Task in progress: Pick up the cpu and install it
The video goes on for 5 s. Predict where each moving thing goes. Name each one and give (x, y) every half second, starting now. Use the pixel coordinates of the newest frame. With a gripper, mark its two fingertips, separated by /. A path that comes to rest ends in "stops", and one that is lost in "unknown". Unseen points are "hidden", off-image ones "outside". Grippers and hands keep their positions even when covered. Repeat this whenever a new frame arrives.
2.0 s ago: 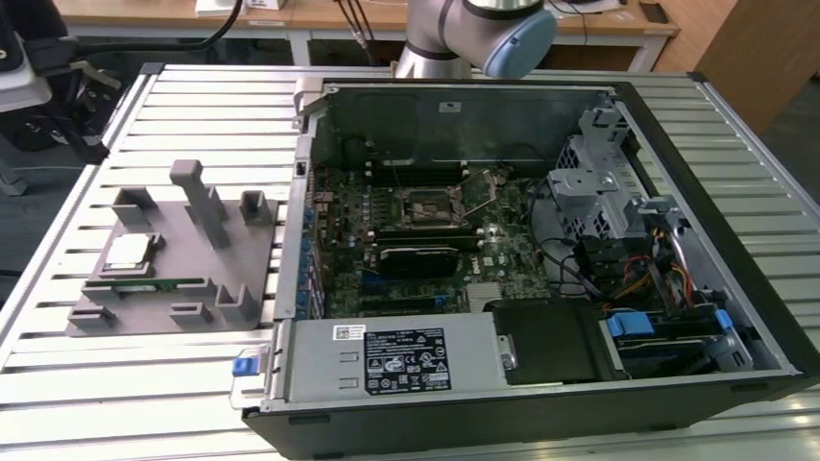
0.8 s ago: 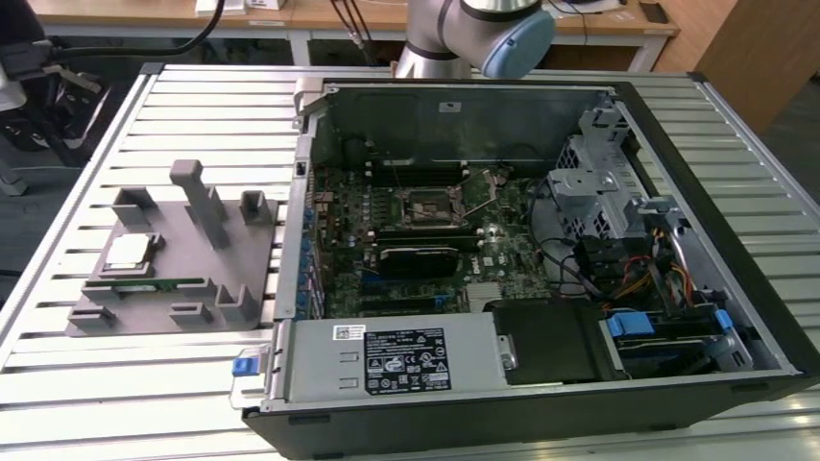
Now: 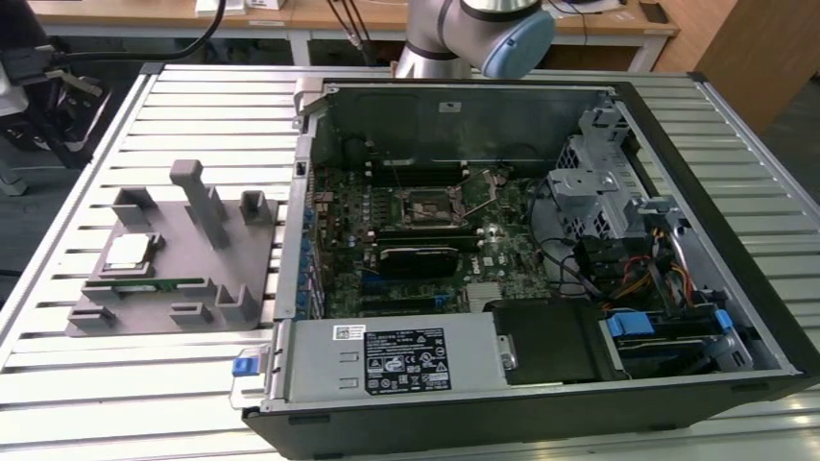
gripper: (89, 170)/(88, 170) (91, 172)/(91, 172) (92, 174)/(91, 174) (99, 177)/(86, 176) (110, 180)/(75, 177) (118, 183)/(65, 180) (120, 184)/(65, 181) (121, 185)/(66, 182) (123, 185)/(68, 182) stops

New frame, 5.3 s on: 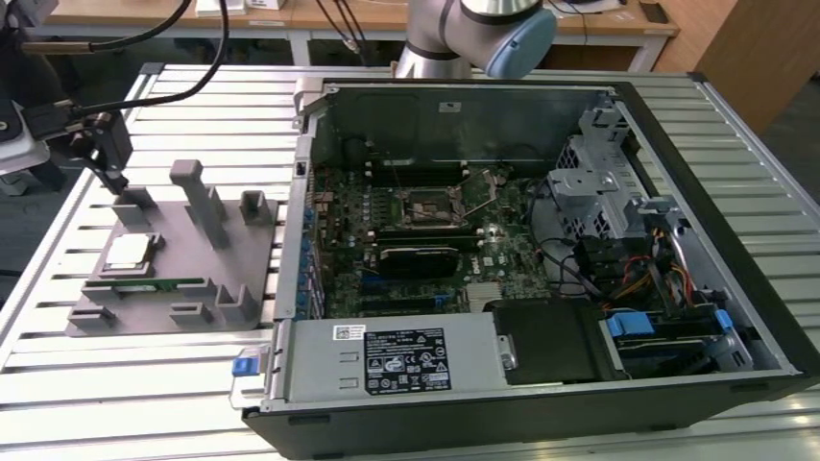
gripper: (125, 194)/(71, 191) (124, 198)/(69, 197) (127, 201)/(68, 200) (131, 205)/(70, 204) (133, 208)/(73, 207) (135, 210)/(75, 209) (137, 213)/(78, 212) (139, 216)/(81, 215) (141, 219)/(83, 218) stops

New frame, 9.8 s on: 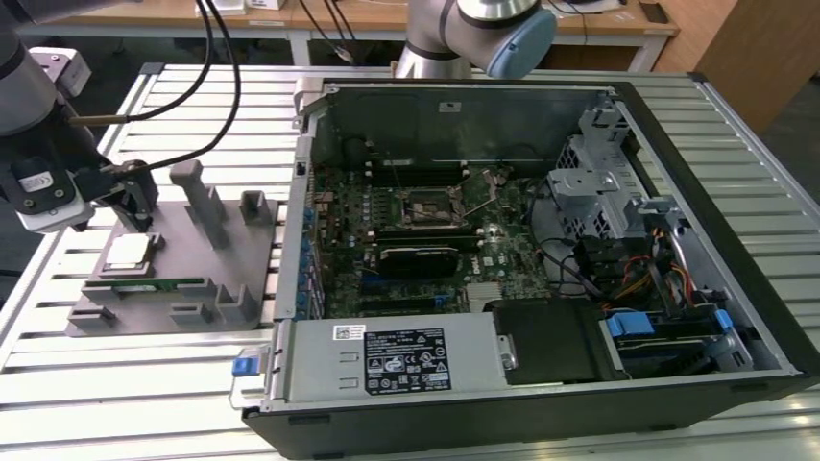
gripper: (149, 231)/(93, 230) (150, 233)/(94, 232) (151, 236)/(96, 236) (150, 237)/(96, 237) (151, 240)/(97, 240) (152, 243)/(99, 243) (154, 246)/(102, 246) (156, 250)/(104, 250) (157, 253)/(106, 253) (158, 255)/(107, 256) (154, 256)/(113, 257)

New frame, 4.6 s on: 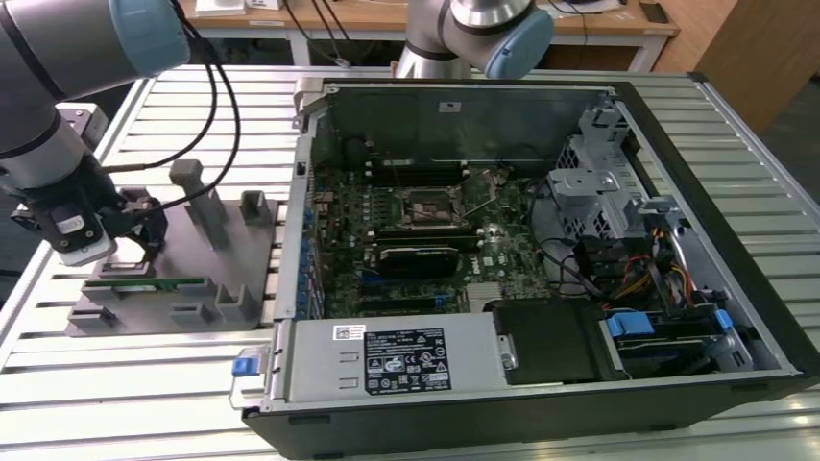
silver square CPU: (128, 250) (124, 247) (118, 241) (110, 231) (101, 220) (91, 207) (81, 195) (67, 179) (53, 163) (37, 146) (20, 125)
gripper: (158, 256)/(108, 256) (152, 256)/(115, 256) (147, 249)/(109, 249) (139, 239)/(101, 239) (131, 227)/(91, 227) (122, 215)/(81, 215) (113, 202)/(70, 202) (102, 188)/(57, 188) (91, 173)/(44, 172) (79, 157)/(30, 156) (67, 139)/(15, 138)

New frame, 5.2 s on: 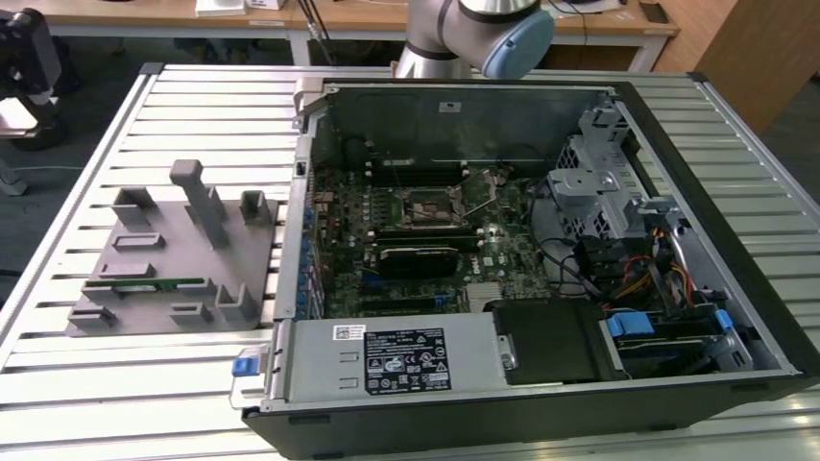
silver square CPU: (13, 117) (7, 110) (10, 110) (29, 110) (47, 111) (62, 111) (72, 111) (81, 111) (90, 111) (99, 111) (106, 111)
gripper: (61, 132)/(9, 131) (54, 122)/(1, 121) (59, 122)/(6, 121) (78, 123)/(26, 122) (93, 123)/(41, 122) (108, 124)/(56, 123) (116, 125)/(65, 123) (124, 125)/(73, 124) (133, 125)/(82, 124) (141, 125)/(90, 124) (149, 125)/(98, 124)

